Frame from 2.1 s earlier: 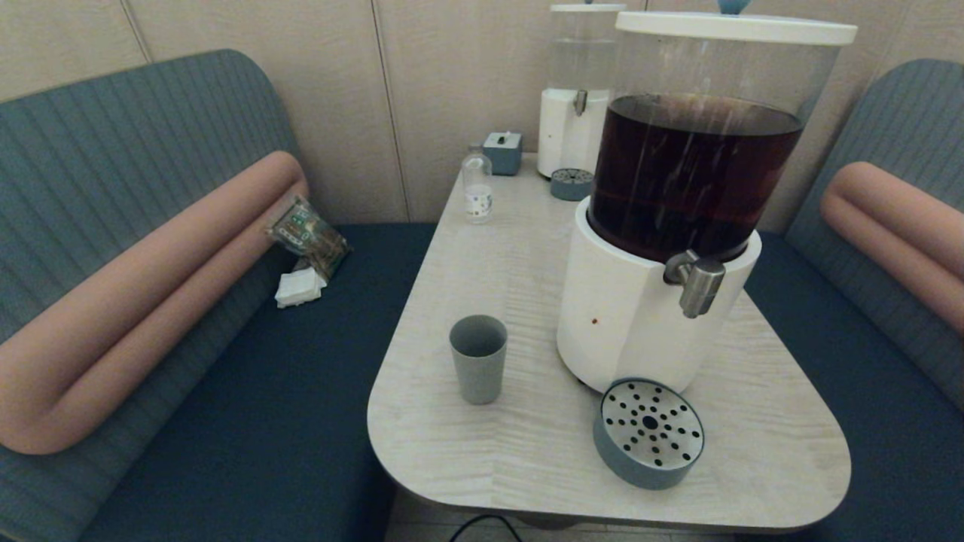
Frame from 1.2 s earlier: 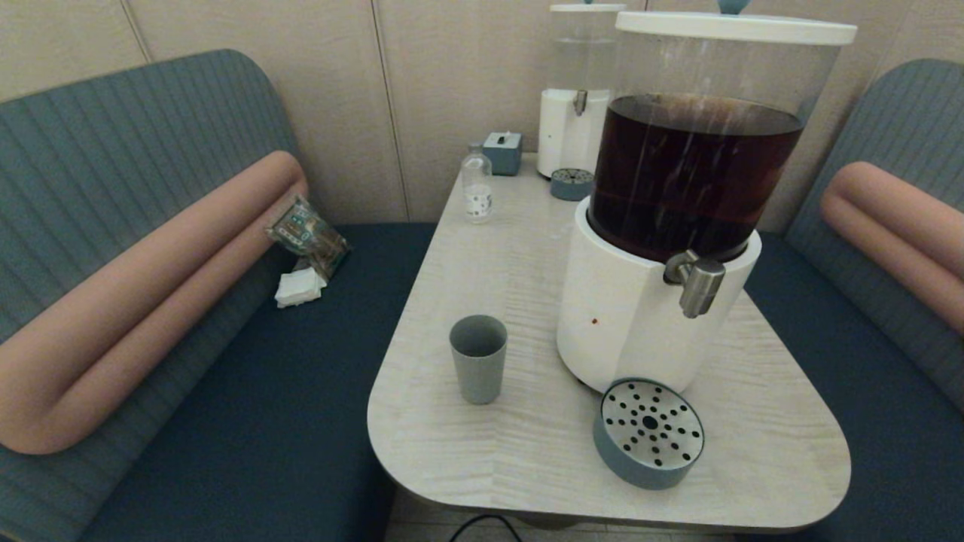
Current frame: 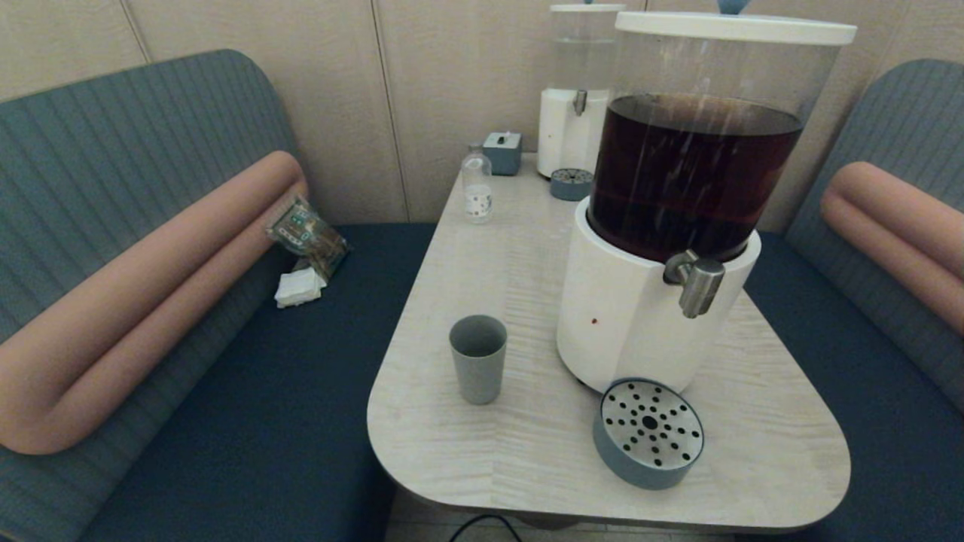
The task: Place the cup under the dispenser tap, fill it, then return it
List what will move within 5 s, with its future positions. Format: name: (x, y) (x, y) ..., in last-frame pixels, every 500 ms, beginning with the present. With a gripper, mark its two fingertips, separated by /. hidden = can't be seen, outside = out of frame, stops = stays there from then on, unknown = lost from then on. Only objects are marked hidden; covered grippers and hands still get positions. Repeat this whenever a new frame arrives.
robot's left gripper: outside (59, 473)/(60, 474) (211, 373)/(212, 374) (251, 321)/(257, 325) (266, 334)/(295, 363) (273, 348)/(303, 401) (310, 339)/(334, 404) (345, 340)/(360, 400) (369, 343)/(379, 397) (403, 329)/(410, 384) (436, 340)/(442, 396)

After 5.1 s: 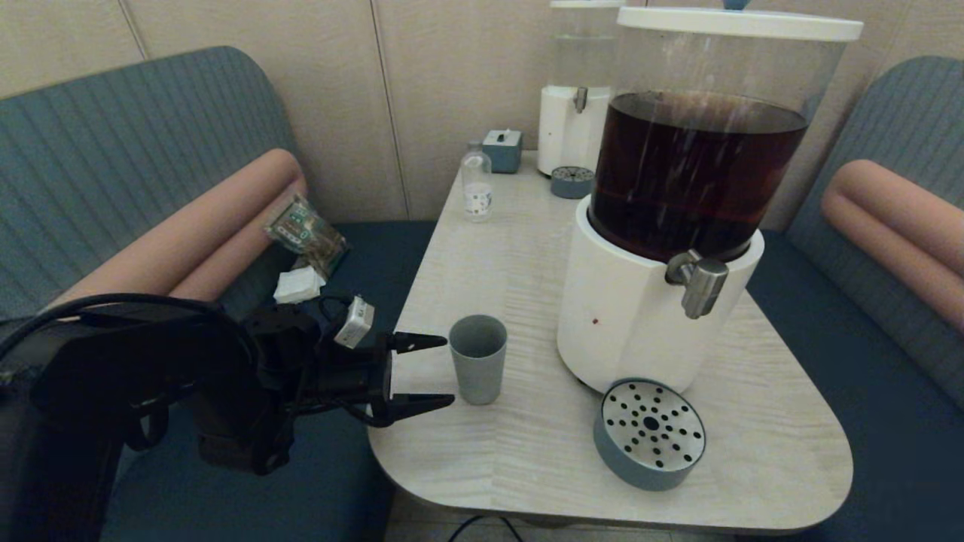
grey plastic cup: (479, 358) (479, 358) (478, 358) (477, 355) (476, 351) (480, 352) (484, 354) (545, 356) (601, 359) (623, 360) (637, 369)
robot's left gripper: (443, 339)/(451, 394) (464, 335)/(477, 387) (476, 332)/(492, 383) (476, 326)/(493, 375) (478, 338)/(489, 368) (470, 335)/(481, 366) (488, 340)/(502, 381) (553, 334)/(575, 380) (593, 342)/(618, 386) (615, 344)/(641, 384) (629, 357)/(655, 396)

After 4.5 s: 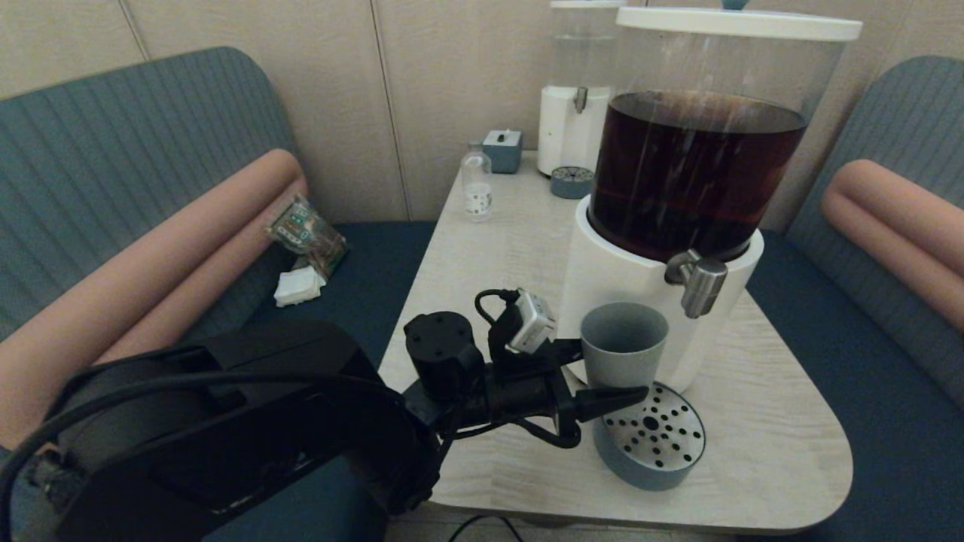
grey plastic cup: (622, 360) (636, 368) (646, 375) (652, 381) (657, 386) (666, 390) stops
robot's left gripper: (614, 343)/(640, 383) (628, 357)/(654, 396) (637, 360)/(664, 399) (644, 367)/(671, 406) (646, 371)/(674, 411) (649, 372)/(683, 421) (643, 366)/(688, 427) (637, 371)/(685, 437) (625, 366)/(674, 431) (598, 370)/(645, 436) (502, 360)/(533, 403)

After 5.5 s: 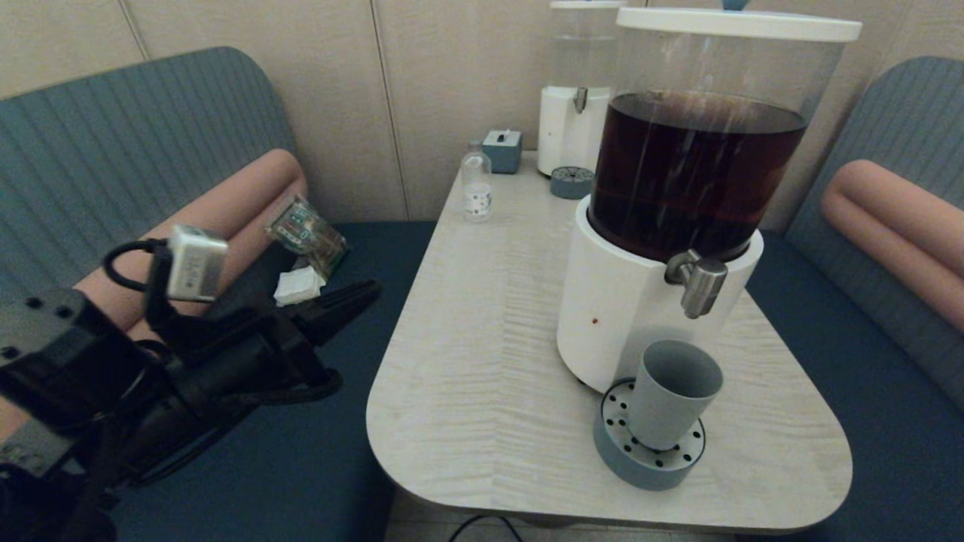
robot's left gripper: (369, 285)/(370, 286) (152, 258)/(153, 258) outside outside outside outside stops
robot's right gripper: outside outside outside outside outside outside outside outside outside outside (940, 231)/(941, 233)

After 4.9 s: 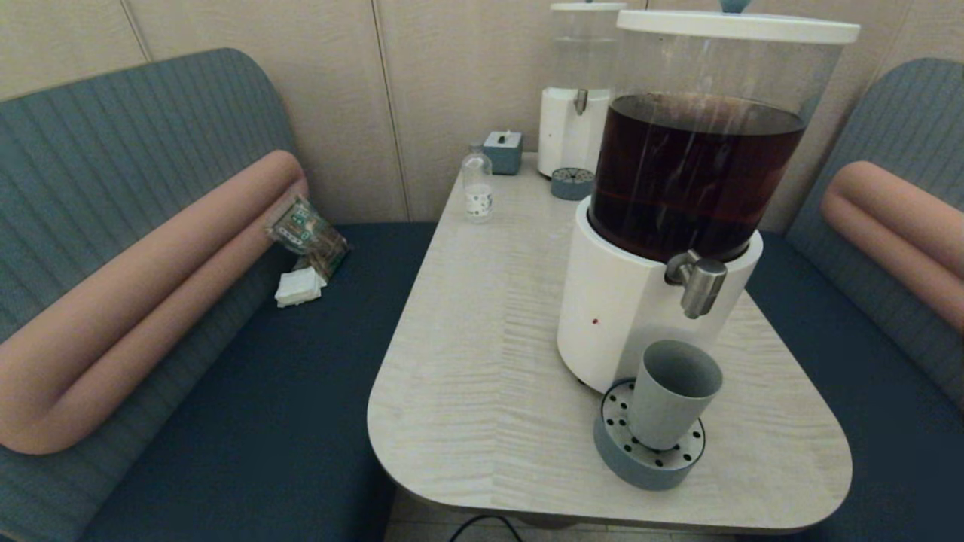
robot's right gripper: outside (861, 236)/(862, 236) (807, 255)/(808, 254) (770, 265)/(771, 265) (748, 261)/(749, 262) (724, 258)/(725, 258) (712, 264)/(713, 264) (702, 258)/(703, 258) (691, 260)/(692, 260) (679, 259)/(680, 259) (668, 264)/(669, 264)

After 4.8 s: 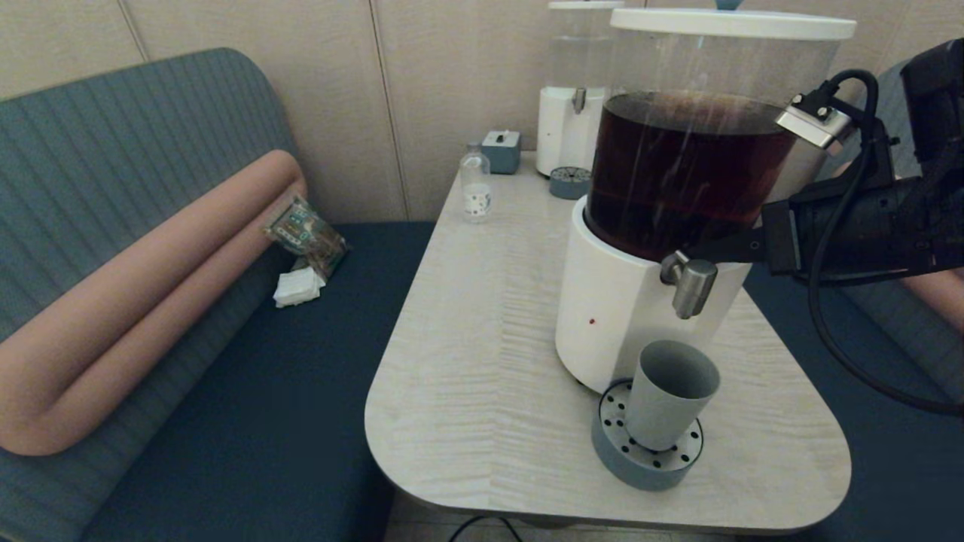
robot's right gripper: (673, 262)/(674, 262) (663, 265)/(664, 265) (665, 266)/(666, 266) (672, 262)/(673, 262) (689, 282)/(690, 281) (690, 267)/(691, 266) (688, 258)/(689, 258) (684, 260)/(684, 259) (680, 262)/(681, 261) (702, 246)/(703, 245) (767, 176)/(769, 176)

